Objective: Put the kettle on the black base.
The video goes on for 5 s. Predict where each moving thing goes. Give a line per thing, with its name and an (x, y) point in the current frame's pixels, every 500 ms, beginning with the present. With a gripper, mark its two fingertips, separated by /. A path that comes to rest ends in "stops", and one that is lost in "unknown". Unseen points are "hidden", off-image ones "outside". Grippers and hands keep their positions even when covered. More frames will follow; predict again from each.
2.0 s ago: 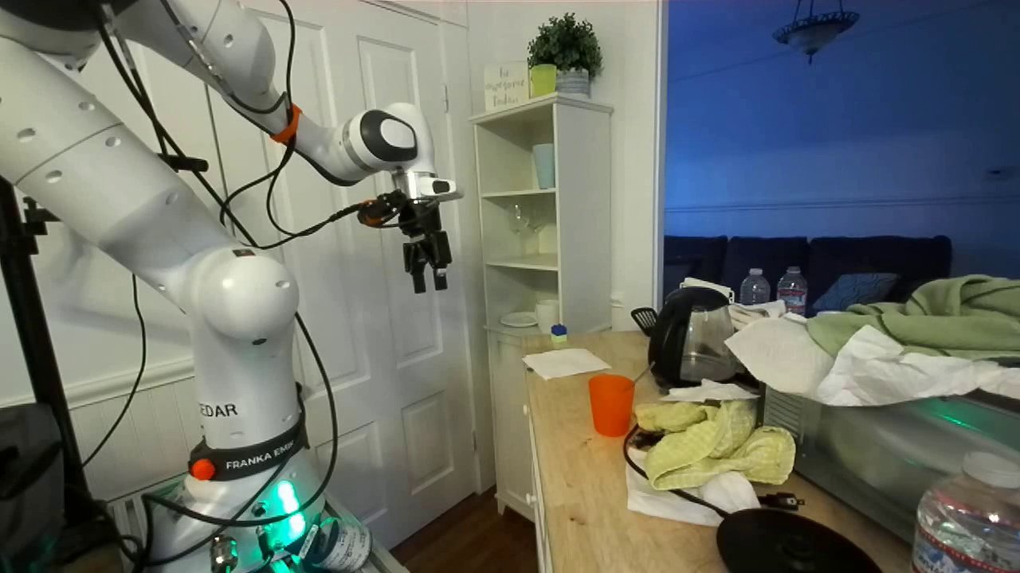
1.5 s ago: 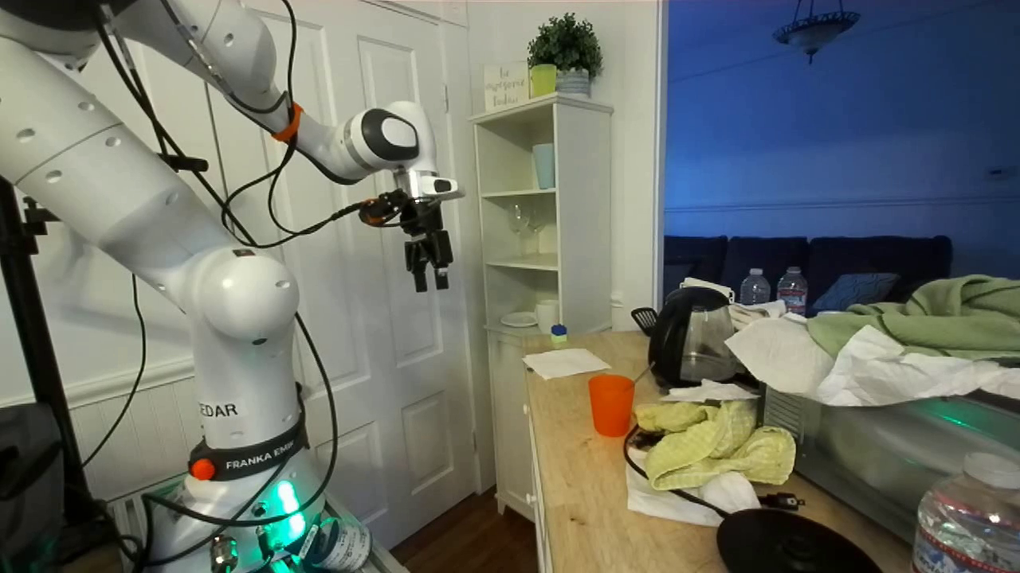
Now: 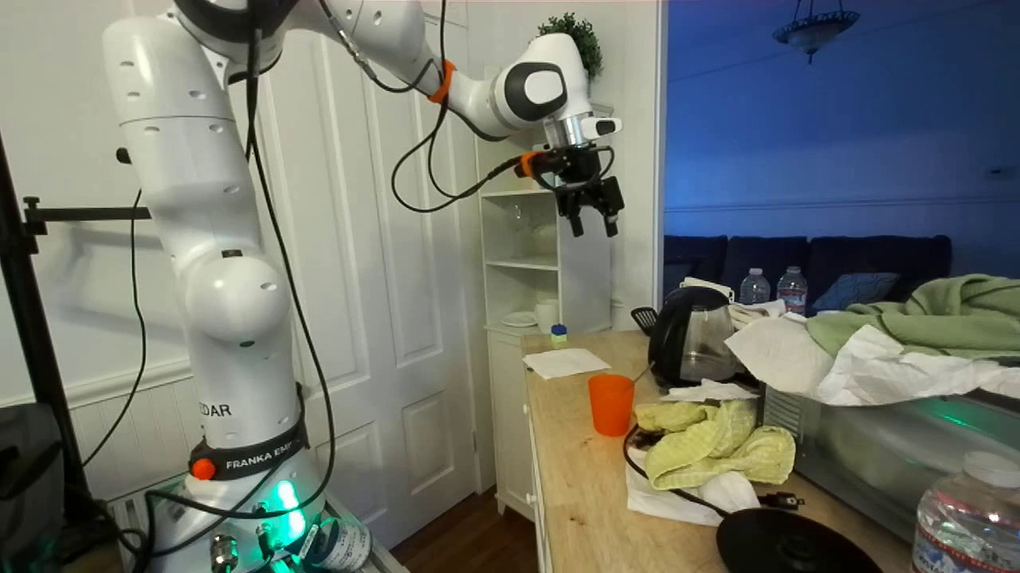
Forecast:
glass kettle with black handle: (698, 339) (698, 339) (698, 339) (698, 339) (698, 339) (698, 339) (696, 339) (694, 337) (684, 324) (674, 312) (661, 299)
gripper: (611, 235)/(580, 236) (656, 257)/(622, 254) (668, 275)/(633, 269) (673, 284)/(637, 278) (696, 306)/(656, 301) (698, 314)/(660, 308) (686, 320)/(667, 317) (685, 319)/(668, 315) (681, 318)/(665, 313) (668, 298)/(653, 294) (647, 272)/(633, 268)

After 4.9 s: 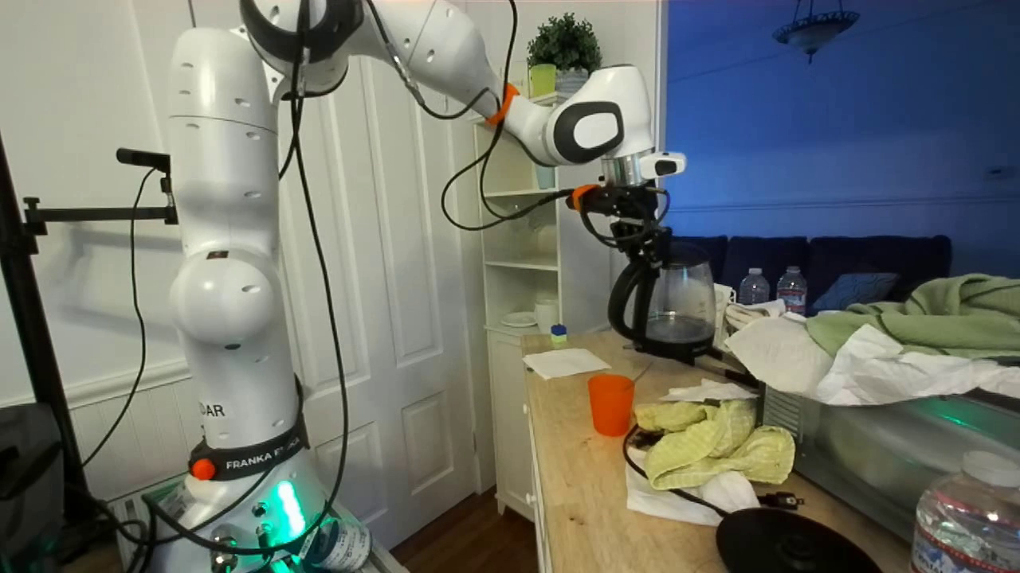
glass kettle with black handle: (666, 302) (646, 289) (636, 286) (658, 321) (696, 376) (733, 428) (759, 458) (778, 466) (787, 470) (795, 473) (799, 475)
gripper: (654, 280)/(639, 275) (623, 253)/(613, 249) (602, 247)/(599, 242) (613, 273)/(615, 266) (636, 313)/(641, 304) (672, 364)/(678, 352) (691, 383)/(697, 371) (709, 389)/(714, 376) (720, 399)/(724, 385) (729, 399)/(732, 385) (730, 401)/(734, 386)

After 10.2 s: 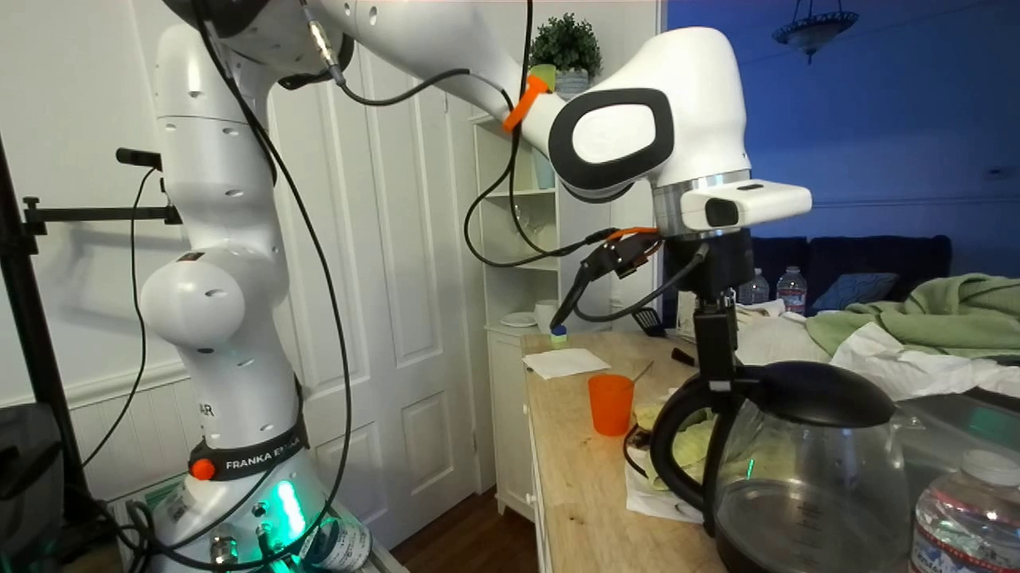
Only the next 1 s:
gripper: (726, 411)/(728, 380) (676, 364)/(665, 333) (653, 313)/(644, 289)

